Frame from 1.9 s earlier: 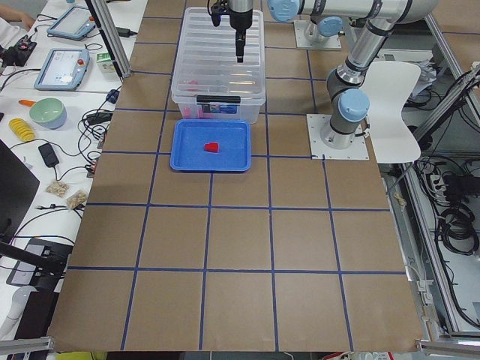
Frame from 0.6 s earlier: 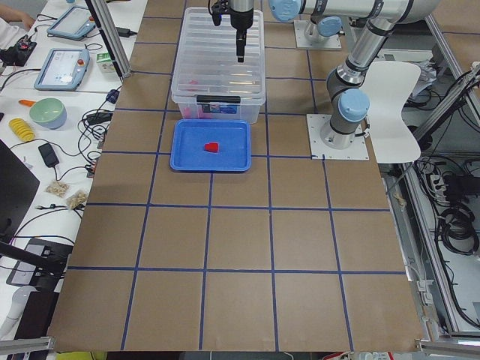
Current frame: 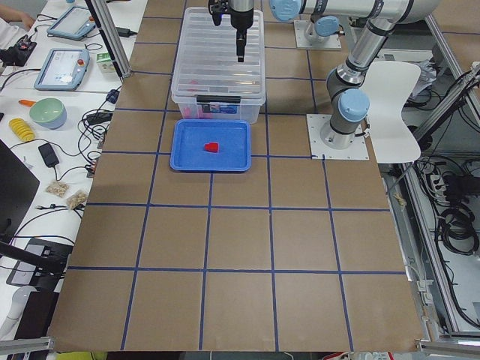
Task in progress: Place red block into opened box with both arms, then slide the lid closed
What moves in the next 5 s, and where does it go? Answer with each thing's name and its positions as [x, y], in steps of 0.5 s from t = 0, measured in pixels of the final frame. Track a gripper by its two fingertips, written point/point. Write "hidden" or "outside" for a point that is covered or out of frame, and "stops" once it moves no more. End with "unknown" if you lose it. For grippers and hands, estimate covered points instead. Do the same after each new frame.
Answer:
red block: [211, 148] [211, 148] [211, 148] [211, 148] [211, 148] [211, 148] [211, 148] [211, 148] [211, 148] [211, 145] [210, 116]
clear ribbed plastic lid: [221, 52] [221, 50] [221, 45] [221, 36] [222, 27] [222, 22] [223, 18] stops
robot's left gripper: [241, 63]/[242, 47] [241, 62]/[243, 47] [240, 64]/[242, 48] [235, 87]/[237, 69] [220, 117]/[224, 99] [208, 141]/[213, 123] [208, 151]/[211, 133] [211, 157]/[213, 140] [211, 156]/[213, 140] [210, 153]/[211, 147] [200, 142]/[201, 136]
robot's right gripper: [215, 12]/[216, 2] [216, 14]/[216, 4] [215, 9]/outside [215, 3]/outside outside outside outside outside outside outside outside

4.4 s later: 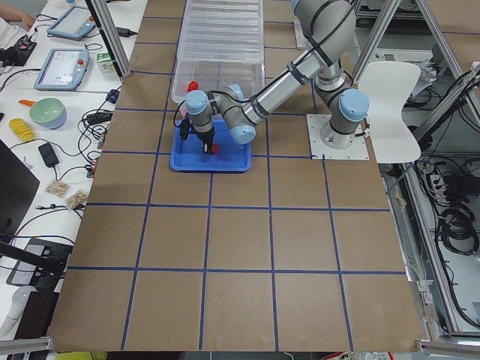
red block: [211, 148] [210, 120] [210, 92] [211, 71] [219, 78] hidden hidden hidden hidden hidden hidden
robot's left gripper: [211, 153]/[212, 147] [202, 145]/[203, 138] [199, 106]/[200, 99] [211, 75]/[211, 69] [218, 84]/[219, 79] [222, 95]/[223, 89] [220, 101]/[221, 95] [219, 105]/[220, 100] stops

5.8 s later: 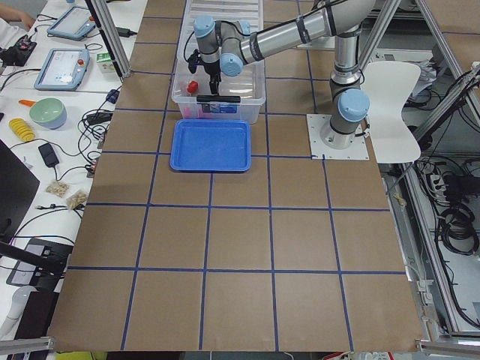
clear ribbed plastic lid: [223, 18] [223, 18] [223, 18] [223, 18] [223, 18] [223, 19] [222, 24] [222, 28] [221, 38] [221, 47] [221, 51]
robot's left gripper: [218, 98]/[220, 84] [218, 76]/[220, 61] [224, 60]/[227, 45] [233, 65]/[234, 51] [236, 64]/[237, 49] stops
robot's right gripper: outside outside outside outside outside outside outside outside [219, 5]/outside [217, 10]/[219, 0] [215, 6]/outside

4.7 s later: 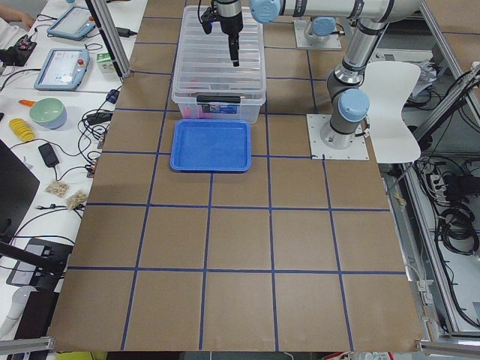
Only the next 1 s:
robot's right gripper: [217, 10]/[218, 0] outside outside

